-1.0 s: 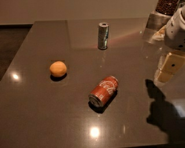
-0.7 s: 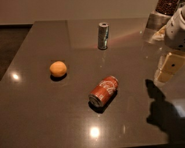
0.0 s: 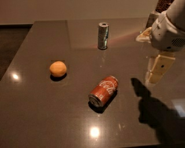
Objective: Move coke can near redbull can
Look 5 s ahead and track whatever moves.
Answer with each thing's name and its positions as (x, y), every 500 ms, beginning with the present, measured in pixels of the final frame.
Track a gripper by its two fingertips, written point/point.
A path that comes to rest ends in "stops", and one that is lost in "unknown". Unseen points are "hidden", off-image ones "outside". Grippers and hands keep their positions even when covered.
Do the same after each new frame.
red coke can: (103, 91) (103, 91) (103, 91) (103, 91) (103, 91) (103, 90) (106, 84) (107, 70) (108, 58) (109, 54) (111, 51)
robot gripper: (136, 40)/(148, 86) (118, 47)/(139, 93) (101, 58)/(130, 102) (93, 67)/(123, 107) (90, 76)/(115, 107) (94, 82)/(110, 102) (98, 77)/(108, 93) (101, 63)/(108, 78) (103, 51)/(107, 66) (105, 47)/(107, 61) (108, 45)/(109, 58)

